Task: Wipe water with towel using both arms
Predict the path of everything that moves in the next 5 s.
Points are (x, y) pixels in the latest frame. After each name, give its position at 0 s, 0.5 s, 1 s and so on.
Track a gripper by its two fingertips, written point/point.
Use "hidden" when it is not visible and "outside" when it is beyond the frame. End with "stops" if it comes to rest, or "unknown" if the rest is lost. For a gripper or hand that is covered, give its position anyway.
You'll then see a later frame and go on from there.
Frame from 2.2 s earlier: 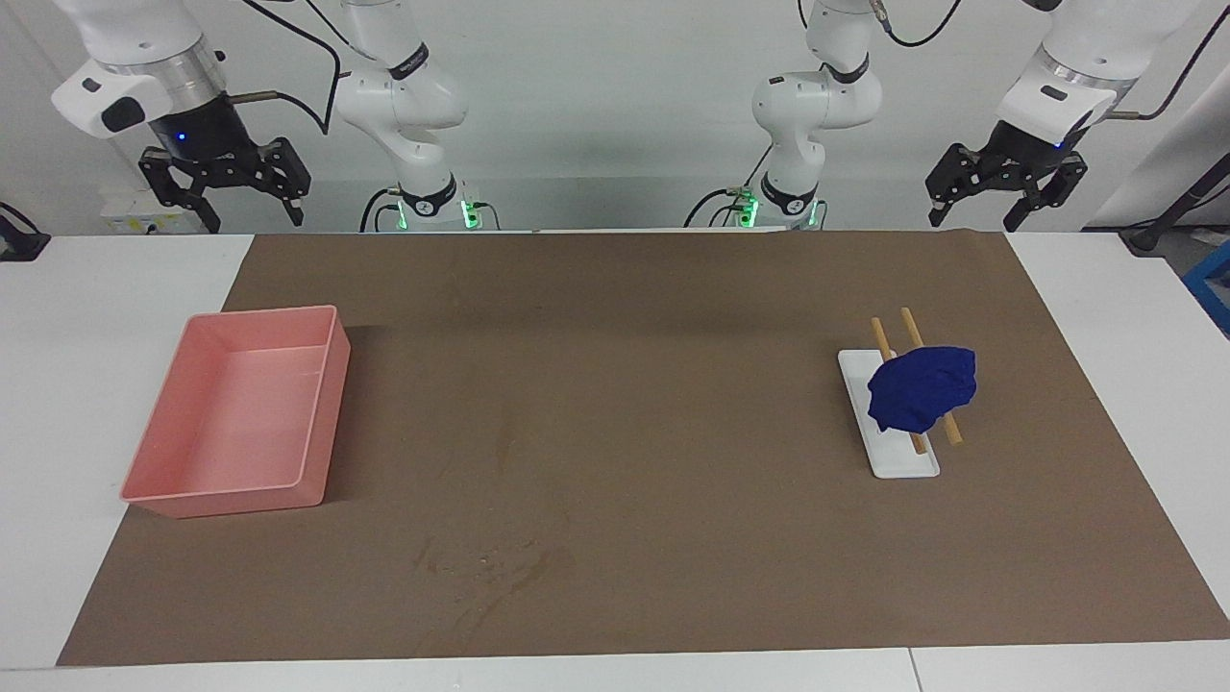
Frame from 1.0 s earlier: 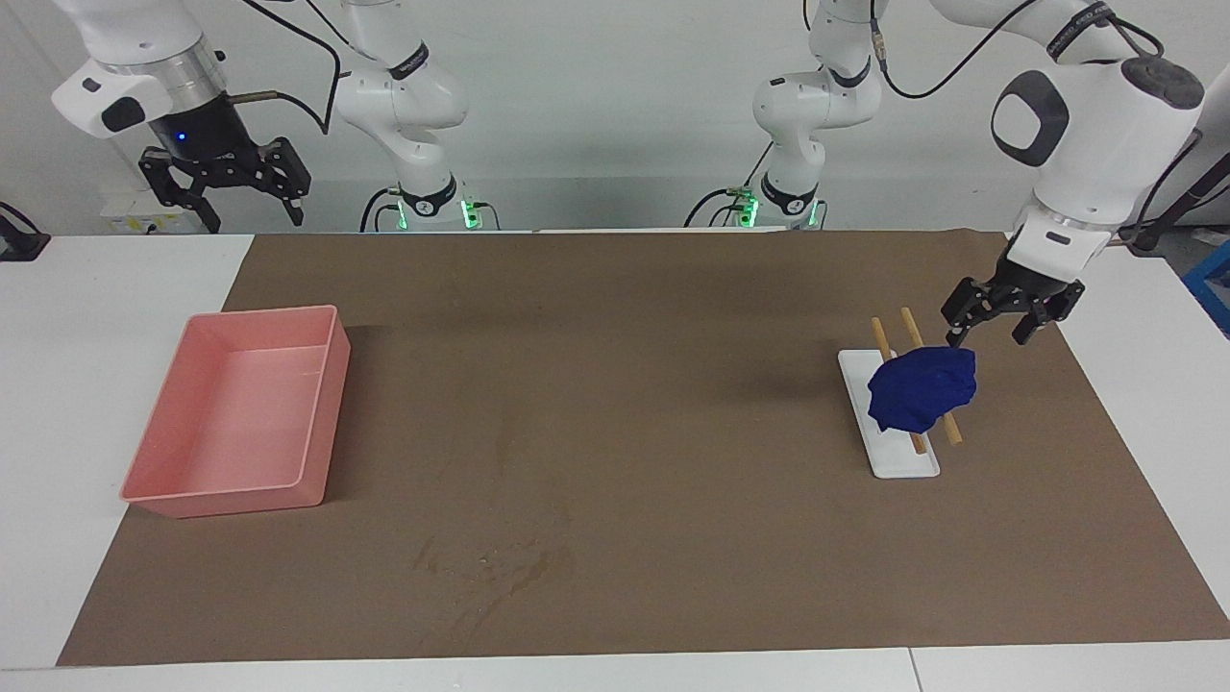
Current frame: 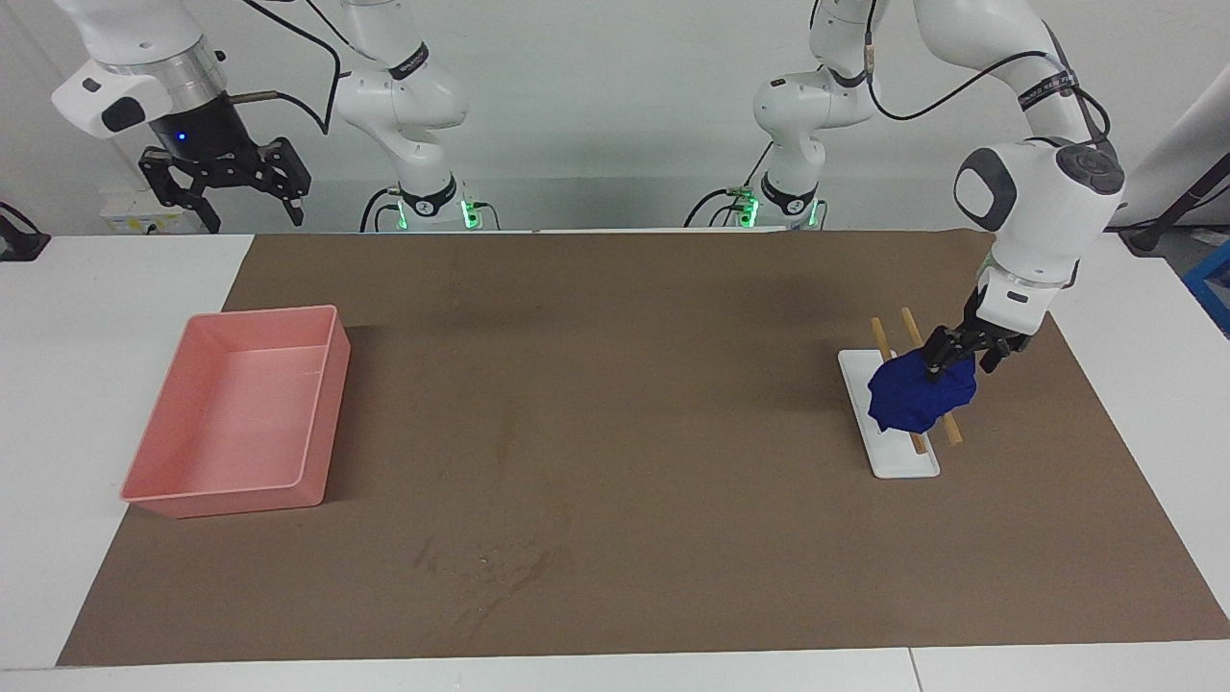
blue towel: (921, 386) (921, 387) (920, 387) (896, 382) (821, 359) (731, 325) (656, 313) (631, 309) (620, 308) (591, 296) (580, 295)
robot's left gripper: (936, 378)/(987, 368) (935, 378)/(984, 368) (947, 377)/(963, 373) (932, 366)/(935, 363) (853, 344)/(852, 339) (758, 312)/(758, 307) (667, 297)/(667, 292) (653, 295)/(654, 291) (647, 296)/(648, 292) (609, 281)/(609, 277) (596, 279)/(596, 275)
robot's right gripper: (219, 226)/(296, 220) (219, 226)/(296, 220) (219, 226)/(296, 220) (219, 226)/(296, 220) (219, 226)/(296, 220) (219, 226)/(296, 220) (223, 226)/(300, 219) (308, 245)/(379, 228) (454, 276)/(488, 283) (554, 274)/(559, 303) (578, 298)/(584, 328)

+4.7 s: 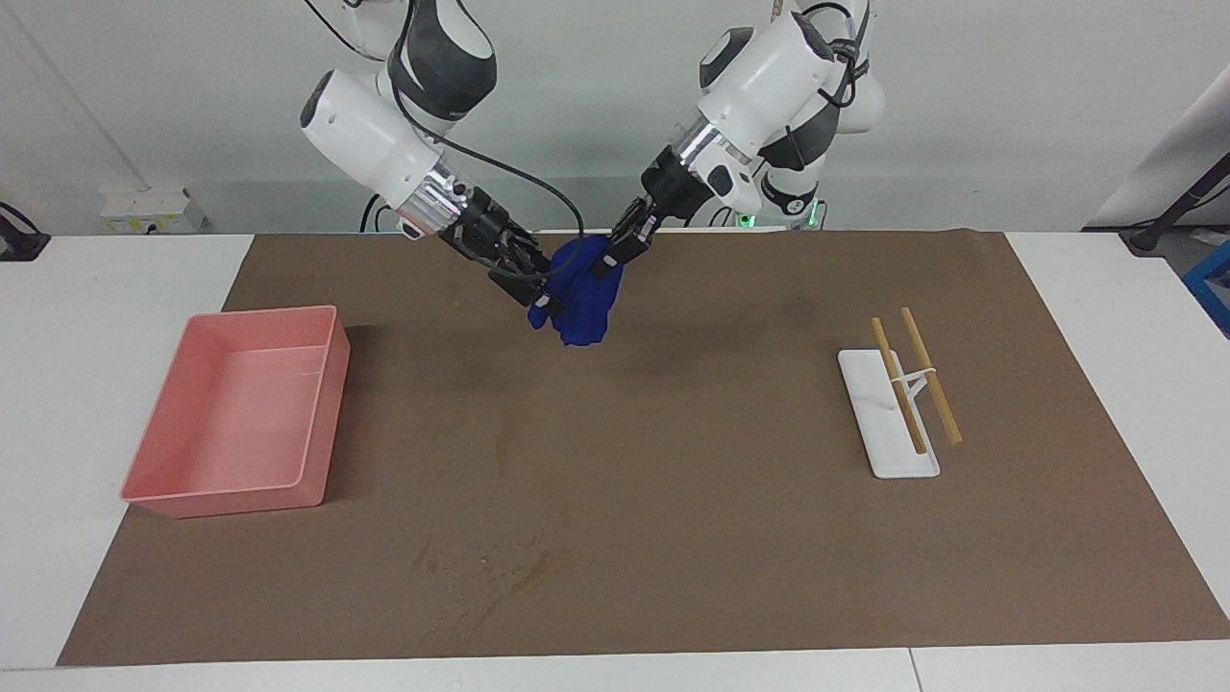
blue towel: (578, 290) (580, 297) (579, 298) (526, 328) (502, 387) (496, 404) (492, 415) stops
robot's left gripper: (596, 275)/(597, 271) (596, 285)/(596, 281) (594, 287)/(594, 279) (667, 310)/(684, 294) (770, 330)/(816, 322) (845, 295)/(911, 296) (895, 278)/(963, 279) (919, 259)/(988, 262) stops
robot's right gripper: (559, 280)/(563, 311) (587, 306)/(592, 327) (589, 317)/(591, 322) (533, 346)/(540, 348) (501, 392)/(510, 389) (488, 436)/(496, 431) (488, 436)/(496, 431) (487, 437)/(496, 432) (488, 434)/(496, 429) stops

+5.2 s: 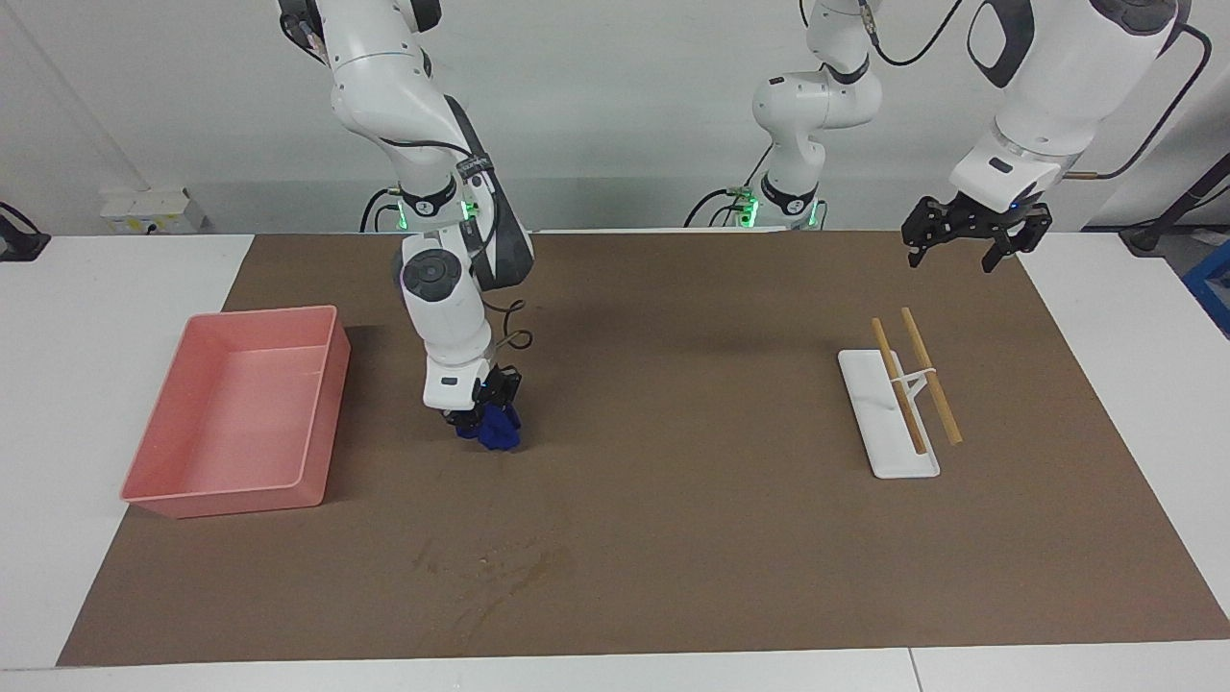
blue towel: (492, 421) (519, 421) (437, 431) (412, 439) (481, 432) (531, 424) (464, 452) (536, 425) (539, 408) (446, 432) (315, 392)
robot's left gripper: (918, 261)/(986, 265) (879, 259)/(946, 267) (889, 259)/(955, 267) stops
robot's right gripper: (489, 426)/(497, 421) (517, 423)/(526, 418) (425, 424)/(435, 419) (402, 453)/(412, 448) (483, 437)/(492, 434) (528, 435)/(537, 432) (461, 466)/(470, 461) (544, 430)/(554, 428) (554, 413)/(562, 412) (445, 448)/(453, 442) (324, 393)/(332, 386)

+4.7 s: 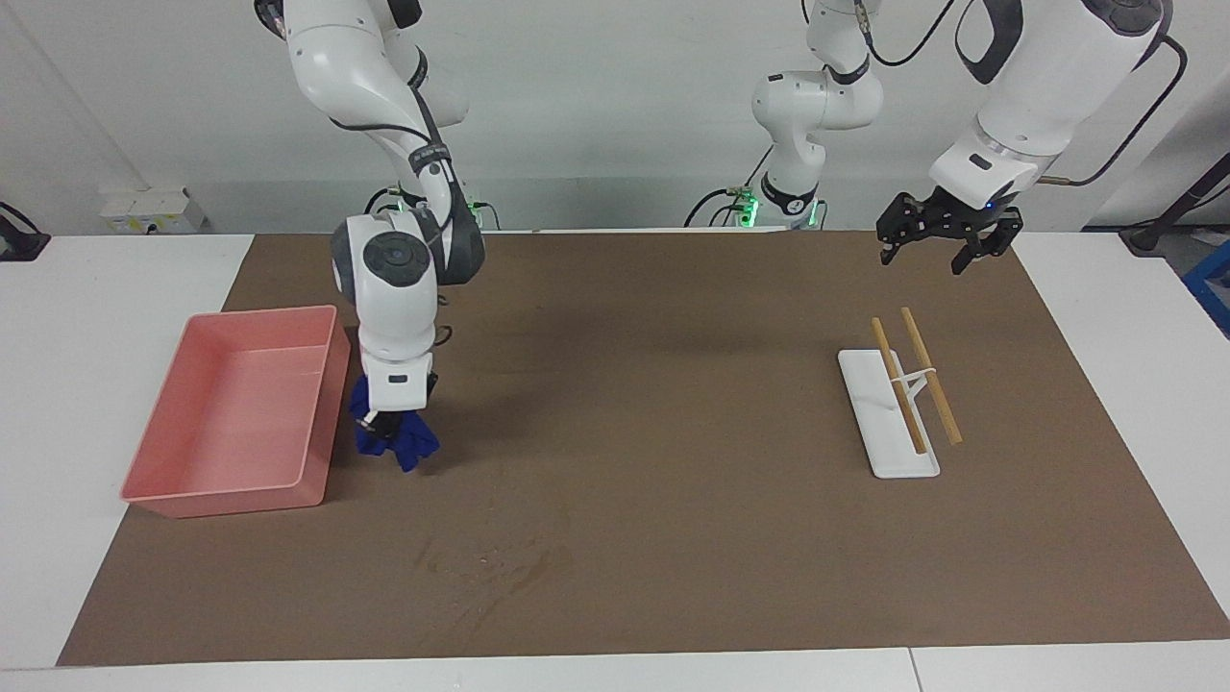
blue towel: (392, 429) (245, 359) (229, 382) (237, 390) (242, 389) stops
robot's right gripper: (393, 436)/(401, 429) (250, 360)/(259, 353) (228, 388)/(237, 382) (240, 395)/(249, 389) (245, 393)/(254, 388) (233, 399)/(269, 380) (227, 376)/(279, 348) (224, 276)/(286, 248) (224, 175)/(296, 153) (213, 192)/(290, 173) (266, 184)/(340, 175)

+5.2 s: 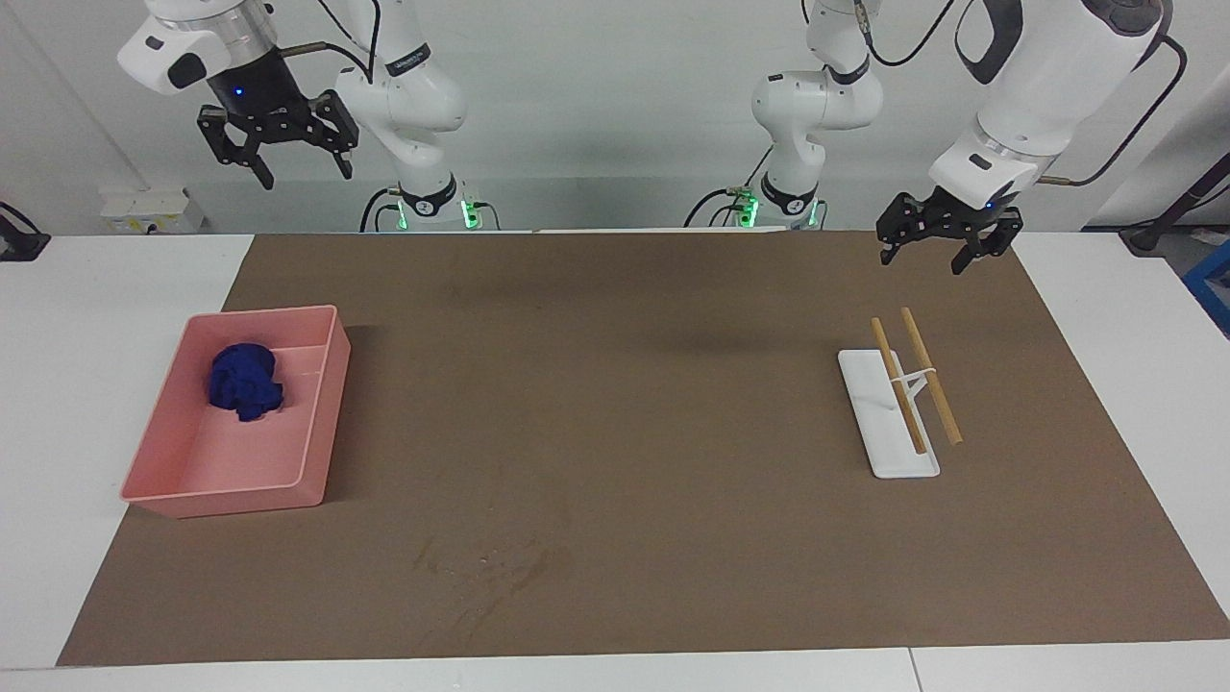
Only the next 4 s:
robot's right gripper: (273, 183)/(346, 174) (234, 208)/(307, 200) (237, 204)/(312, 194) (265, 221)/(339, 208) (247, 218)/(321, 205) (254, 220)/(326, 206) (255, 218)/(327, 205) (256, 219)/(327, 205) (237, 224)/(312, 213)

